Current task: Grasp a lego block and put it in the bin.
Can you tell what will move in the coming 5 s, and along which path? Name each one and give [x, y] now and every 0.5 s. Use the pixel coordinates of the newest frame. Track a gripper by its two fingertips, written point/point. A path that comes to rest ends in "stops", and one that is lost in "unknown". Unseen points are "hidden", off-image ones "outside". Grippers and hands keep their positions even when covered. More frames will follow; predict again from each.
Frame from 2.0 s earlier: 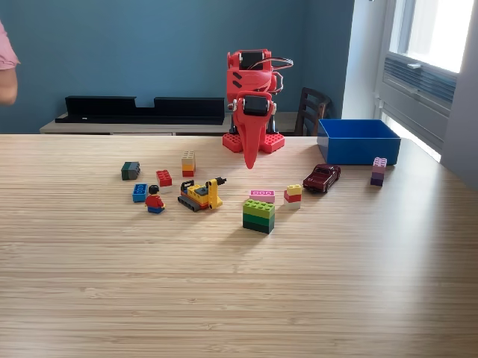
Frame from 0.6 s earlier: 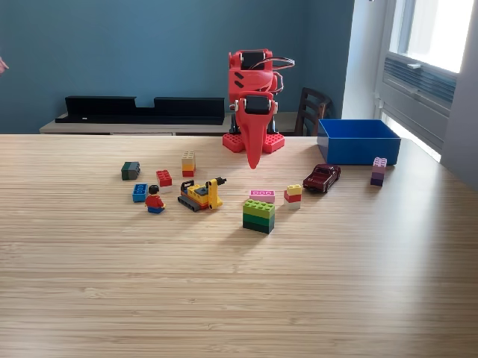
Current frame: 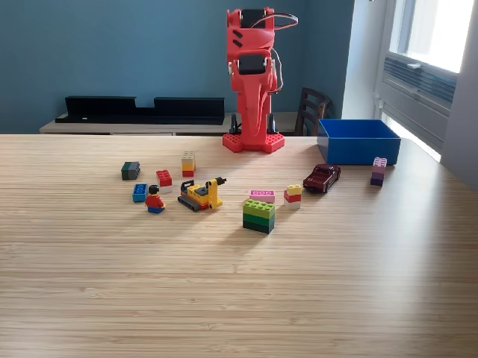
green lego stack: [258, 216] [258, 216] [258, 216] [259, 215] [253, 214] [264, 191] [306, 137] [346, 109] [355, 101] [346, 120] [337, 141]
gripper: [255, 139]/[253, 135] [257, 155]/[246, 153] [257, 194]/[240, 198] [264, 220]/[253, 227] [259, 225]/[255, 228] [250, 213]/[246, 216] [304, 146]/[306, 147] [344, 119]/[349, 121] [351, 108]/[357, 110] [349, 108]/[361, 111] [358, 108]/[358, 108]

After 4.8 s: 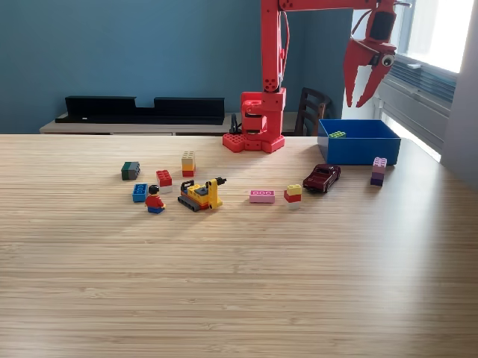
gripper: [352, 108]/[355, 109] [356, 110]/[356, 110] [290, 145]/[290, 145] [274, 151]/[274, 151] [264, 156]/[264, 156] [214, 155]/[214, 155] [171, 154]/[171, 154] [171, 157]/[171, 157] [163, 156]/[163, 156] [157, 154]/[157, 154] [137, 158]/[131, 158]

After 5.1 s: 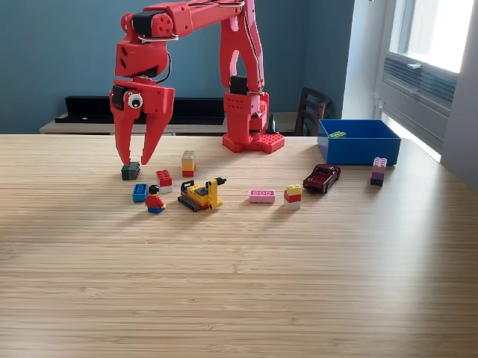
blue lego brick: [140, 192] [140, 192] [140, 192] [140, 192] [140, 192] [133, 180] [223, 151] [312, 122] [339, 112] [356, 107] hidden
gripper: [139, 166]/[130, 165] [144, 179]/[129, 180] [148, 188]/[129, 191] [148, 194]/[129, 197] [141, 194]/[134, 195] [134, 182]/[127, 183] [202, 147]/[198, 149] [315, 123]/[318, 125] [347, 113]/[353, 114] [359, 111]/[368, 111] [363, 116]/[364, 116]

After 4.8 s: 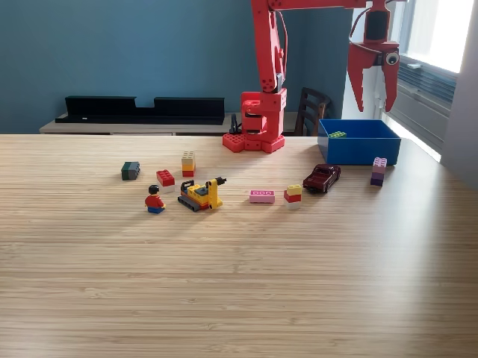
dark red toy car: [322, 178] [322, 178] [322, 178] [322, 178] [322, 178] [322, 178] [322, 178] [322, 178] [325, 172] [329, 164] [333, 157]
gripper: [365, 114]/[381, 114] [344, 126]/[344, 126] [280, 138]/[280, 138] [272, 139]/[272, 139] [267, 141]/[267, 141] [308, 148]/[309, 148] [304, 156]/[327, 164] [302, 163]/[335, 172] [303, 182]/[330, 194] [318, 191]/[330, 197] [326, 163]/[339, 169]

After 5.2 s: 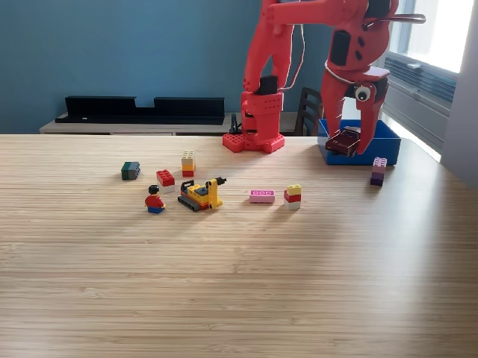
dark red toy car: [344, 141] [369, 101] [359, 103] [359, 120] [359, 137] stops
gripper: [338, 148]/[351, 153] [360, 110]/[374, 112] [349, 110]/[361, 113] [346, 112]/[360, 115] [346, 116]/[364, 119] [353, 115]/[353, 115] [322, 118]/[322, 118] [279, 130]/[279, 130] [281, 133]/[281, 133] [314, 135]/[314, 136] [354, 142]/[367, 143]

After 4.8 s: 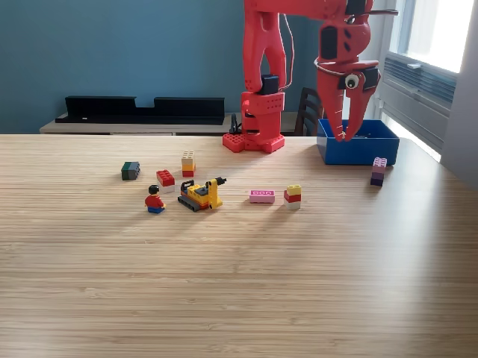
pink and purple lego stack: [379, 172] [379, 172] [379, 172] [374, 170] [382, 158] [400, 123] [385, 119] hidden hidden hidden hidden
gripper: [342, 142]/[343, 142] [358, 148]/[380, 150] [362, 172]/[387, 176] [367, 176]/[380, 178] [371, 169]/[378, 171] [400, 123]/[407, 123] [378, 125]/[384, 126] [368, 126]/[380, 128] [390, 111]/[392, 111] [375, 102]/[375, 102] [320, 114]/[321, 114]

